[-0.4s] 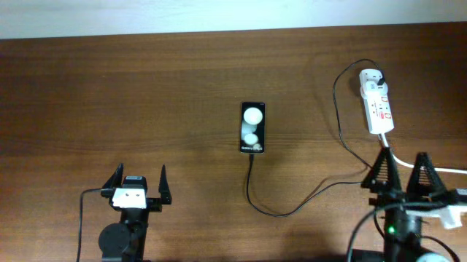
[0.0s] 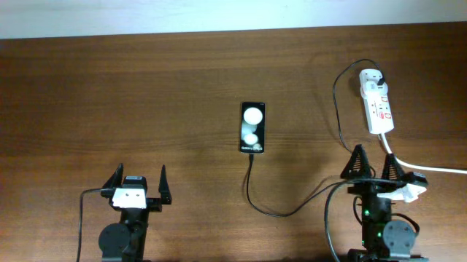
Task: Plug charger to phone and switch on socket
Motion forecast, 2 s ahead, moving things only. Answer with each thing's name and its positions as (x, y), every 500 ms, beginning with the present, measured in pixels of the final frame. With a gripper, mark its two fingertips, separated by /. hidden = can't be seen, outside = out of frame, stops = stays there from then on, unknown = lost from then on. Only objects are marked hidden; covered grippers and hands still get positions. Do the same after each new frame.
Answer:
robot's right gripper: (360, 146)/(389, 154) (342, 156)/(382, 157) stops

